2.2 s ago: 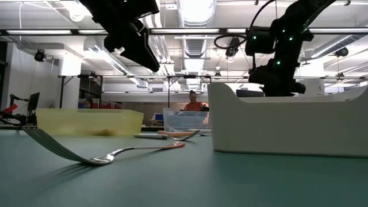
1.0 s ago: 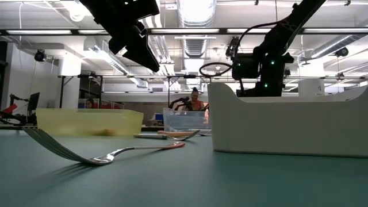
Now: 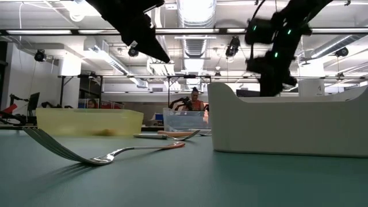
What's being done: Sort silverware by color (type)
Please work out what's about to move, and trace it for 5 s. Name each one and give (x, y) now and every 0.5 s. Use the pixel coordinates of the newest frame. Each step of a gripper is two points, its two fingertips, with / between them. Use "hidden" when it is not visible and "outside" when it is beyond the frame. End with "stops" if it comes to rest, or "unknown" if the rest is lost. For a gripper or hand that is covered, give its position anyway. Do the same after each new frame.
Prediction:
fork with wooden handle: hidden (236, 41) (227, 39) (220, 39) (214, 41) (217, 39) (206, 29) (181, 3) hidden hidden hidden
robot's left gripper: (166, 59)/(167, 60) (188, 33)/(191, 31) (191, 12)/(195, 7) (192, 16)/(201, 5) (199, 12)/(203, 8) (200, 10)/(201, 9) (193, 15)/(194, 14) outside outside outside outside
robot's right gripper: (262, 106)/(263, 106) (236, 46)/(237, 46) (220, 38)/(221, 37) (213, 35)/(214, 34) (209, 40)/(209, 39) (208, 39)/(209, 37) (211, 27)/(215, 23) outside outside outside outside

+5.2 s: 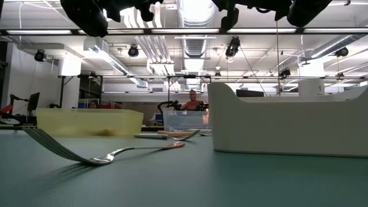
fork with wooden handle: hidden hidden hidden (216, 8) (203, 32) (179, 40) (173, 41) (173, 40) (165, 38) (156, 35) (154, 27)
robot's left gripper: outside outside outside (184, 8)/outside (178, 12)/(182, 3) (166, 9)/outside (168, 11)/(170, 3) (170, 18)/(170, 18) (166, 22)/(166, 22) (151, 18)/(151, 18) (146, 4)/(146, 4)
robot's right gripper: outside outside outside (218, 9)/(218, 10) (205, 26)/(205, 26) (171, 37)/(171, 37) (167, 39)/(167, 39) (167, 38)/(167, 38) (170, 41)/(171, 43) (163, 32)/(167, 33) (150, 27)/(155, 30)

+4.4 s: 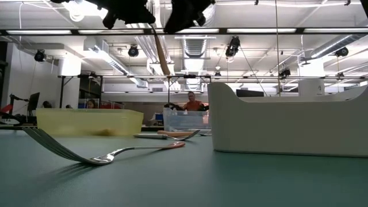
fork with wooden handle: (156, 37) (154, 26) (154, 28) (155, 28) (158, 28) (155, 32) (140, 46) (128, 64) (123, 70) (121, 68) (122, 64)
robot's left gripper: (154, 20)/(154, 20) (146, 4)/(146, 4) (148, 5)/(148, 5) (148, 6)/(148, 6) (145, 4)/(147, 2) outside (100, 3)/(110, 1) (94, 6)/(104, 4) (98, 16)/(107, 16) (110, 29)/(118, 30) (120, 49)/(126, 49)
robot's right gripper: (166, 33)/(170, 34) (152, 28)/(157, 30) (147, 36)/(150, 37) (148, 39)/(149, 39) (152, 38)/(153, 38) (153, 41)/(154, 42) (133, 61)/(134, 61) (120, 68)/(121, 68) (119, 80)/(120, 80) (116, 77)/(117, 77) (116, 73)/(117, 73)

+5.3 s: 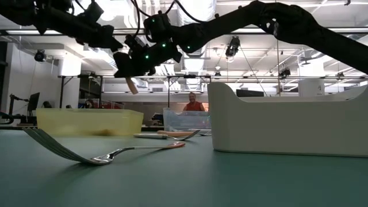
fork with wooden handle: (122, 65) (99, 106) hidden hidden hidden hidden hidden hidden hidden hidden hidden
robot's left gripper: (120, 47)/(122, 47) (113, 48)/(113, 48) (112, 49)/(112, 49) (118, 49)/(118, 49) (125, 51)/(125, 51) (121, 86)/(121, 86) (98, 113)/(98, 113) (97, 116)/(96, 116) (100, 118)/(98, 121) (100, 126)/(97, 129) (103, 127)/(101, 130)
robot's right gripper: (117, 74)/(118, 74) (119, 77)/(124, 77) (139, 85)/(144, 85) (153, 84)/(157, 84) (173, 68)/(176, 69) (207, 56)/(208, 57) (220, 51)/(221, 51) stops

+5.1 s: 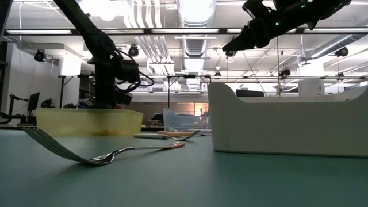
robot's left gripper: (105, 126)/(103, 130) (107, 127)/(106, 130) (106, 130)/(105, 132) (100, 124)/(100, 125) (94, 111)/(93, 111) (98, 108)/(97, 108) (97, 114)/(96, 114) (96, 118)/(95, 118) (95, 118)/(94, 117) (103, 110)/(102, 109) (99, 112)/(99, 111)

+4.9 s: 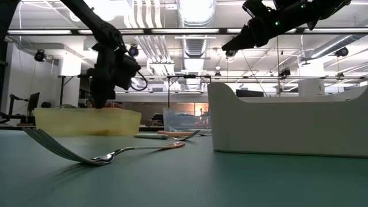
fork with wooden handle: (90, 107) (89, 128) (88, 131) stops
robot's left gripper: (98, 112)/(97, 111) (99, 117)/(98, 116) (98, 115)/(97, 115) (99, 112)/(99, 111) (86, 120)/(86, 120) (83, 127)/(83, 127) (89, 122)/(89, 122) (123, 95)/(123, 95) (144, 53)/(144, 53) (144, 57)/(144, 57) (144, 57)/(144, 57)
robot's right gripper: (222, 49)/(222, 49) (222, 49)/(222, 49) (222, 49)/(222, 50) (223, 55)/(223, 55) (221, 69)/(222, 68) (221, 68)/(222, 67) (221, 68)/(222, 67) (218, 59)/(222, 60) (232, 24)/(238, 25) (235, 14)/(236, 14) (239, 37)/(239, 37)

